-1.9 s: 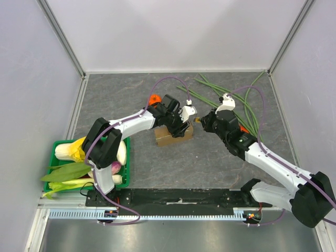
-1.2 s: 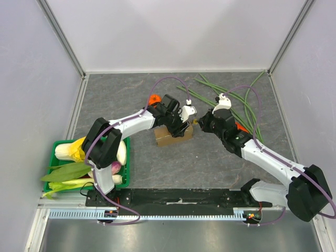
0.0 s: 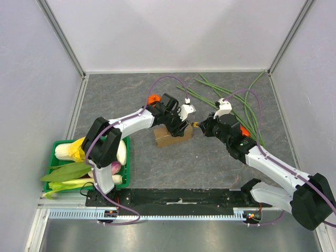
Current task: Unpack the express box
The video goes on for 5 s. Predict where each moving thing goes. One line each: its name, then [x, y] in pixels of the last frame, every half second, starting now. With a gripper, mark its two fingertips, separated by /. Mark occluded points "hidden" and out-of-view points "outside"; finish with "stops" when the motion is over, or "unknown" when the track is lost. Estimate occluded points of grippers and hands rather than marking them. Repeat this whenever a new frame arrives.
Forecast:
yellow utility knife: [200, 125] [205, 136] [199, 128] [197, 126] [197, 127] [197, 129] [199, 132] [200, 139] [202, 146] [201, 141] [193, 131]
robot's left gripper: [178, 127]/[182, 135] [175, 124]/[179, 131] [176, 132]/[179, 139] [176, 133]/[179, 141] [176, 133]/[179, 141] [176, 133]/[180, 141] [177, 134]/[180, 141] [177, 133]/[180, 141] [175, 129]/[181, 138] [178, 118]/[188, 129] [149, 122]/[160, 124]
robot's right gripper: [199, 124]/[200, 124] [203, 134]/[204, 134] [198, 123]/[199, 123] [195, 124]/[196, 124] [195, 125]/[196, 125] [196, 129]/[197, 129] [197, 132]/[198, 132] [199, 135]/[199, 135] [201, 146]/[202, 146] [200, 142]/[201, 142] [192, 131]/[193, 131]

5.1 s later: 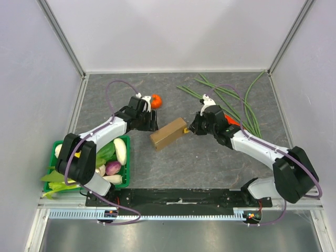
brown cardboard box: [169, 134] [172, 133] [170, 133] [168, 133] [171, 133] [177, 131] [179, 130] [179, 130] [179, 132] [179, 133] [177, 134]
yellow utility knife: [191, 128] [178, 116] [184, 111] [181, 136] hidden hidden [204, 132] [207, 131] [212, 130] [210, 126] [207, 125]
robot's left gripper: [148, 128]/[158, 128] [160, 138]/[167, 138] [144, 117]/[157, 118] [157, 101]/[168, 103] [173, 118]/[181, 122] [175, 121]/[183, 127] [176, 120]/[184, 128] [182, 117]/[189, 128] [182, 126]/[187, 136] [182, 129]/[184, 137] [182, 130]/[183, 139]
robot's right gripper: [190, 128]/[190, 128] [175, 116]/[175, 116] [185, 106]/[185, 106] [176, 141]/[176, 141] [184, 140]/[185, 139] [198, 134]/[198, 134] [201, 130]/[202, 130] [205, 130]/[205, 130] [212, 129]/[212, 129] [210, 125]/[210, 125] [206, 123]/[206, 123]

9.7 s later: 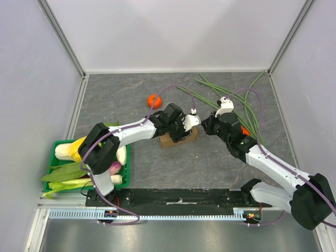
yellow utility knife: hidden hidden hidden [208, 125] [212, 121] [201, 108] [192, 107] [192, 114] [193, 117] stops
robot's left gripper: [181, 131]/[184, 139] [181, 130]/[184, 139] [181, 131]/[184, 139] [180, 129]/[183, 137] [180, 116]/[188, 129] [169, 100]/[182, 113] [160, 114]/[174, 121] [158, 125]/[170, 128] [171, 150]/[176, 152] [163, 144]/[166, 144] [167, 138]/[170, 138]
robot's right gripper: [202, 123]/[202, 123] [202, 124]/[203, 124] [203, 126]/[203, 126] [207, 128]/[207, 128] [211, 118]/[212, 118] [203, 108]/[204, 108] [188, 107]/[189, 107] [196, 108]/[208, 114] [194, 108]/[197, 109] [184, 119]/[186, 119] [186, 135]/[187, 134]

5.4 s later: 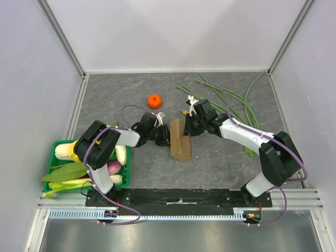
brown cardboard box: [181, 140] [174, 140] [171, 143] [173, 144] [180, 144] [180, 144] [179, 144] [177, 143] [173, 142] stops
robot's left gripper: [176, 144]/[178, 143] [159, 140]/[165, 138] [145, 134]/[153, 131] [160, 146]/[168, 144] [168, 147]/[177, 144] [164, 145]/[172, 143] [164, 145]/[170, 144] [163, 143]/[167, 142] [155, 147]/[158, 146] [158, 148]/[163, 147] [163, 145]/[163, 145]
robot's right gripper: [182, 135]/[183, 135] [177, 135]/[181, 134] [167, 135]/[179, 131] [173, 141]/[185, 137] [179, 141]/[192, 137] [183, 143]/[192, 141] [183, 143]/[191, 141] [181, 142]/[190, 140] [181, 141]/[189, 140] [180, 141]/[189, 140] [180, 141]/[192, 139]

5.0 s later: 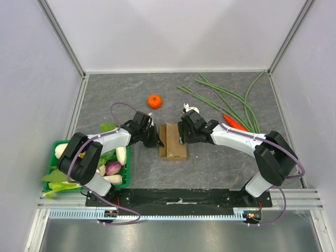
brown cardboard box: [173, 142] [170, 140] [167, 138] [163, 136] [163, 134] [161, 134] [159, 136] [155, 138] stops
purple zigzag-patterned sponge: hidden hidden hidden hidden [166, 136] [166, 137] [162, 142] [159, 144] [159, 144] [162, 145] [162, 145]
robot's left gripper: [163, 145]/[163, 145] [159, 141]/[159, 141] [156, 139]/[156, 139] [152, 137]/[152, 137] [150, 135]/[150, 135] [148, 130]/[148, 130] [146, 131]/[147, 131] [143, 133]/[145, 133] [140, 136]/[141, 136] stops
robot's right gripper: [180, 141]/[192, 139] [176, 130]/[191, 127] [162, 139]/[176, 134] [162, 140]/[175, 135] [171, 137]/[183, 134] [184, 142]/[193, 141] [174, 131]/[187, 128] [166, 134]/[174, 129] [161, 136]/[168, 132] [158, 137]/[167, 132] [161, 137]/[163, 136]

